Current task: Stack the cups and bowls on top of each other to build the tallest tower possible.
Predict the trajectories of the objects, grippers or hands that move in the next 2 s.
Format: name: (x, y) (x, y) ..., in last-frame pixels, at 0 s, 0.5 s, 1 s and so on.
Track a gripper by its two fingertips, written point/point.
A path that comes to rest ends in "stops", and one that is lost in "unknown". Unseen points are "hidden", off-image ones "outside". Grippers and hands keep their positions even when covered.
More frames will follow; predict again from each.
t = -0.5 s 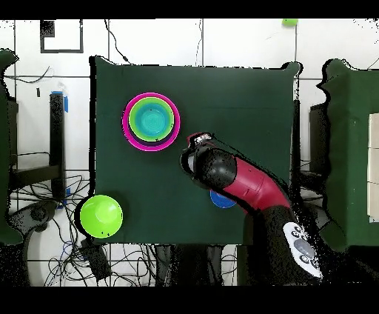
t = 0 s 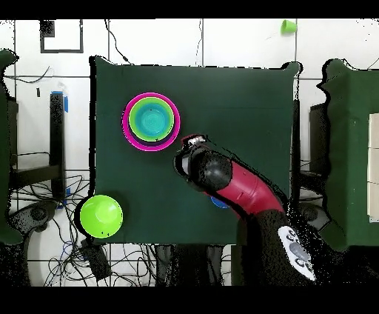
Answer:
small green cup: (288, 27) (288, 35) (290, 41) (291, 46) (293, 48)
robot gripper: (185, 162)/(204, 158) (166, 161)/(185, 158) (150, 162)/(169, 158) (127, 169)/(146, 165) (123, 169)/(142, 168)

